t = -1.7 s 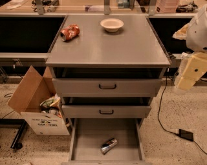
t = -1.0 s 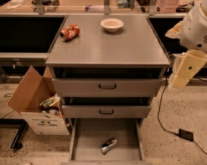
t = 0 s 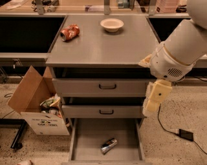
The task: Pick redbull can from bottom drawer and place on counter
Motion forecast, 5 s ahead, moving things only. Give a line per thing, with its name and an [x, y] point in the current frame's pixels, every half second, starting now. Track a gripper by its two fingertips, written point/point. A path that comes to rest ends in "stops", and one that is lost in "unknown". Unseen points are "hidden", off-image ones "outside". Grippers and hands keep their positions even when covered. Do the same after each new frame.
robot gripper: [138, 64]/[147, 114] [140, 73]/[149, 122] [142, 88]/[152, 133] [143, 101]/[152, 143] [143, 107]/[150, 146] [133, 115]/[141, 151] [125, 120]/[134, 153] [120, 123]/[128, 155] [119, 124]/[127, 155] [117, 126]/[125, 155] [114, 129]/[122, 155]

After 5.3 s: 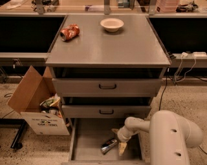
blue and silver Red Bull can: [109, 146] [109, 146] [109, 146] [109, 146] [109, 146] [109, 148] [110, 146] [114, 142] [120, 138] [121, 136] [123, 135]
robot gripper: [112, 130]/[120, 155] [111, 131]/[119, 156] [110, 132]/[118, 157] [109, 133]/[116, 158] [107, 137]/[114, 156] [109, 141]/[112, 151] [111, 140]/[113, 150] [116, 135]/[118, 147] [122, 131]/[124, 142] [123, 130]/[125, 142] [125, 129]/[126, 141]

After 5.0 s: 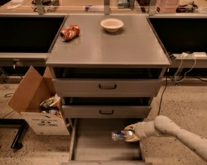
blue and silver Red Bull can: [123, 135] [127, 130] [130, 125] [134, 115] [141, 96] [141, 93] [138, 82] [135, 64] [133, 55] [128, 40] [125, 32]
robot gripper: [125, 129]/[126, 141] [129, 123]/[131, 136] [132, 118]/[135, 132] [137, 108]/[138, 123] [145, 89]/[144, 104] [144, 86]/[144, 101] [142, 75]/[141, 90] [139, 56]/[138, 72] [137, 48]/[136, 63] [134, 33]/[131, 49] [131, 27]/[128, 41]

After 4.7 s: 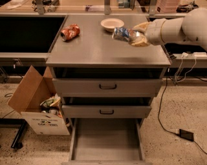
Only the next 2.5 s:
blue and silver Red Bull can: [127, 35] [125, 31] [122, 31] [119, 32] [121, 34] [123, 36]
robot gripper: [133, 28]/[130, 44] [131, 26]/[126, 40] [128, 27]/[123, 39] [125, 28]/[120, 40] [128, 25]/[119, 42] [131, 22]/[118, 44]

